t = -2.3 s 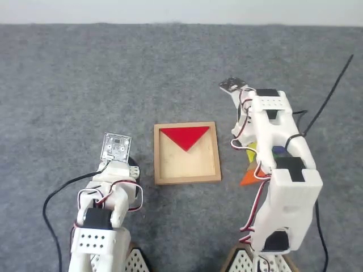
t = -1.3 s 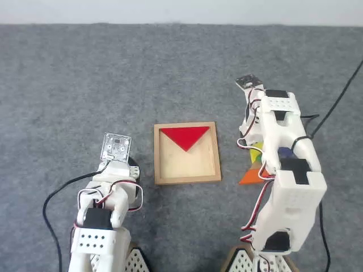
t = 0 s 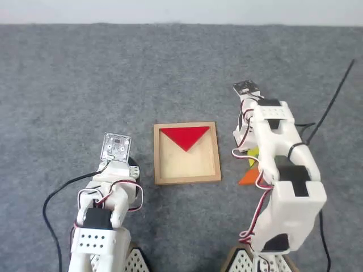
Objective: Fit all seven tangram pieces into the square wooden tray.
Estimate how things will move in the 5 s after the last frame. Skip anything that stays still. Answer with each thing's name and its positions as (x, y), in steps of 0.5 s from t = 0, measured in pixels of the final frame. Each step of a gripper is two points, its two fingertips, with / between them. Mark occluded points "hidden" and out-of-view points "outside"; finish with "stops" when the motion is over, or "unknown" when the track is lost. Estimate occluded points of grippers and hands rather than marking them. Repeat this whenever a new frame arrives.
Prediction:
yellow triangle: (256, 143) (256, 141) (255, 139) (256, 139) (260, 134) (259, 133) (254, 136) (254, 138) (253, 140) stops
right gripper: (247, 144)/(267, 135) (248, 142)/(268, 133) (248, 140)/(268, 130) (247, 139)/(267, 128) (251, 135)/(270, 125) (250, 133)/(269, 123) (245, 135)/(264, 125) (246, 137)/(265, 129) (246, 139)/(264, 131) stops

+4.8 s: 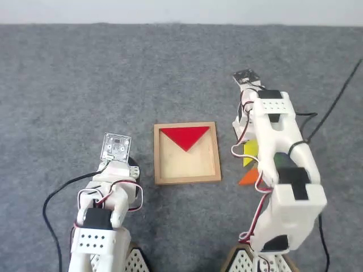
yellow triangle: (252, 141) (253, 142) (253, 142) (255, 140) (256, 140) (257, 141) (259, 141) (260, 142) (260, 144) (261, 142) (261, 138)
right gripper: (246, 138)/(265, 131) (246, 143)/(265, 138) (246, 140)/(266, 136) (246, 139)/(267, 136) (247, 140)/(268, 137) (249, 139)/(269, 137) (251, 137)/(270, 135) (252, 140)/(272, 138) (252, 146)/(272, 145) (251, 143)/(272, 142) (252, 137)/(273, 131)

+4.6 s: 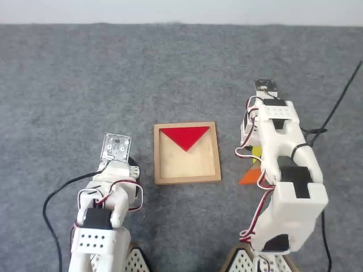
yellow triangle: (261, 141) (261, 137) (260, 134) (260, 133) (259, 132) (260, 134) (260, 136) (255, 137) (232, 138) (189, 147) (175, 151)
right gripper: (251, 142)/(272, 141) (252, 136)/(273, 129) (252, 133)/(272, 123) (251, 132)/(271, 122) (249, 131)/(270, 122) (250, 130)/(270, 123) (251, 133)/(269, 125) (247, 136)/(264, 128) (224, 138)/(240, 129) (181, 148)/(197, 138) (167, 154)/(183, 143)

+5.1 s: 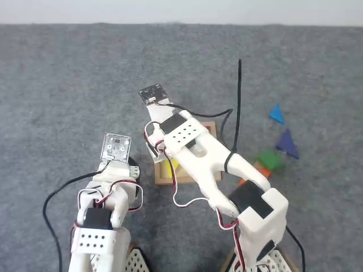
right gripper: (164, 155)/(180, 144) (163, 153)/(181, 143) (167, 149)/(185, 139) (194, 157)/(210, 146) (192, 155)/(208, 146) (185, 157)/(199, 148) (223, 153)/(238, 146) (257, 176)/(272, 168) (252, 188)/(267, 175) (254, 187)/(264, 171) (254, 177)/(265, 163)

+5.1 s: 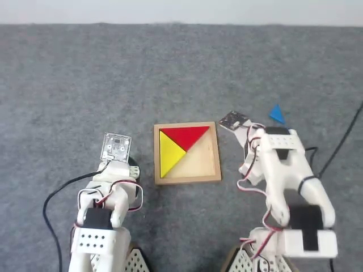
orange parallelogram: hidden (251, 159) (240, 148) (230, 140) (236, 139) (239, 140) (240, 141) (232, 142) (222, 144) (209, 148) (206, 144)
right gripper: (254, 175)/(265, 162) (248, 160)/(259, 149) (235, 143)/(246, 135) (225, 131)/(238, 126) (229, 129)/(242, 125) (233, 137)/(246, 132) (233, 139)/(246, 133) (226, 140)/(239, 134) (217, 140)/(229, 135) (203, 144)/(215, 140) (200, 141)/(213, 137)

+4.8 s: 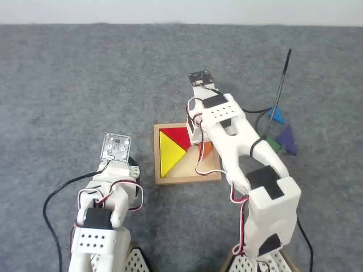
right gripper: (199, 142)/(212, 138) (201, 138)/(214, 134) (200, 139)/(215, 134) (206, 140)/(218, 136) (207, 144)/(217, 139) (198, 152)/(206, 148) (203, 150)/(209, 147) (205, 144)/(212, 141) (223, 147)/(231, 144) (257, 150)/(269, 147) (262, 146)/(276, 142)

